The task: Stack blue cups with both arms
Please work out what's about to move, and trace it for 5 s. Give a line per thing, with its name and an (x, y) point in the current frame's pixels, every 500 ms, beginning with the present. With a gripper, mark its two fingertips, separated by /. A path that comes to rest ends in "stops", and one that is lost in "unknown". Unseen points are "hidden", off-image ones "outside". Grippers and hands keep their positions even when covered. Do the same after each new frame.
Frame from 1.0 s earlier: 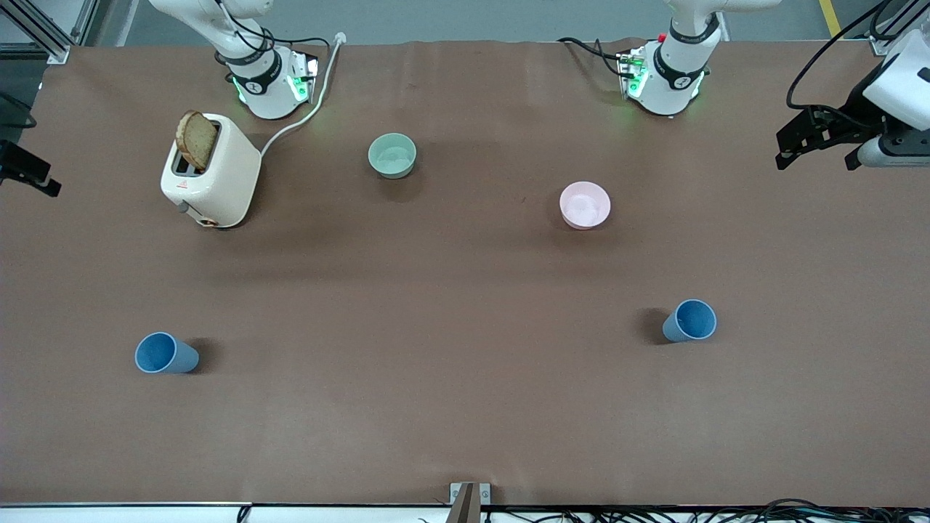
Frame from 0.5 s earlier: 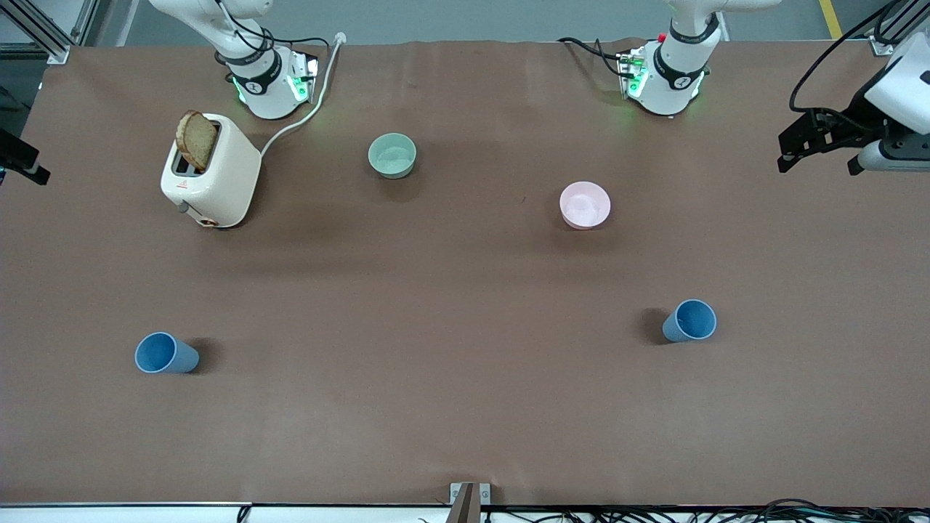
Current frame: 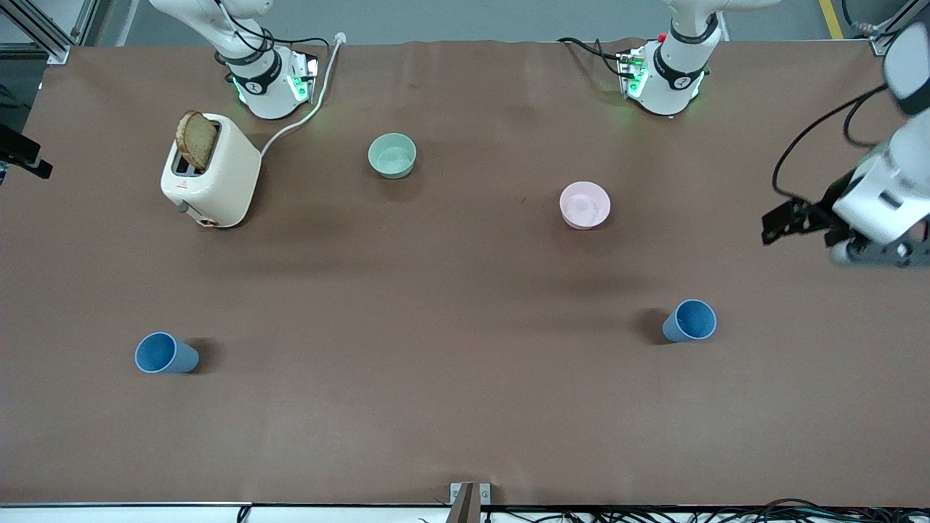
blue cup: (690, 321) (690, 321) (690, 321) (672, 318) (563, 302) (469, 270) stops
blue cup: (166, 353) (166, 353) (166, 353) (166, 353) (166, 353) (171, 350) (223, 319) (275, 289) (400, 262) (451, 262) (464, 253)
robot's left gripper: (766, 241)/(823, 243) (724, 305)/(771, 305) (700, 321)/(723, 321) (695, 322)/(698, 322) (571, 298)/(574, 298) (481, 266)/(483, 266) (469, 274)/(485, 269) (534, 301)/(576, 283) (685, 276)/(737, 262) (769, 208)/(832, 204) (786, 186)/(850, 185)
robot's right gripper: outside/(48, 174) outside/(45, 239) (46, 319)/(87, 324) (97, 343)/(130, 349) (128, 349)/(144, 353) (143, 350)/(145, 351) (127, 334)/(128, 334) (245, 284)/(247, 285) (389, 245)/(391, 246) (434, 253)/(436, 254) (448, 240)/(450, 241)

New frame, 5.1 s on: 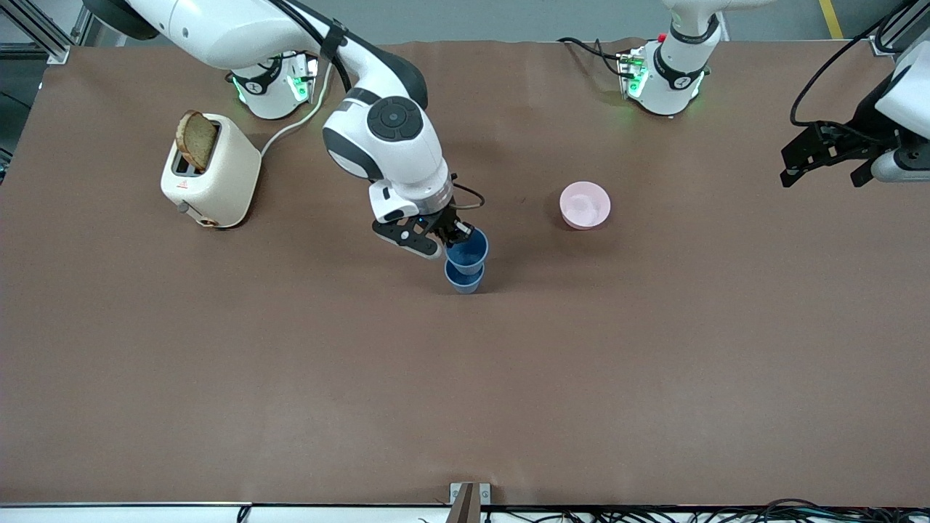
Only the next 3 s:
robot's right gripper: (448, 243)/(450, 243) (449, 252)/(450, 252) (449, 256)/(452, 257) (431, 262)/(458, 272) (328, 268)/(372, 286) (156, 247)/(207, 266) (24, 192)/(79, 207)

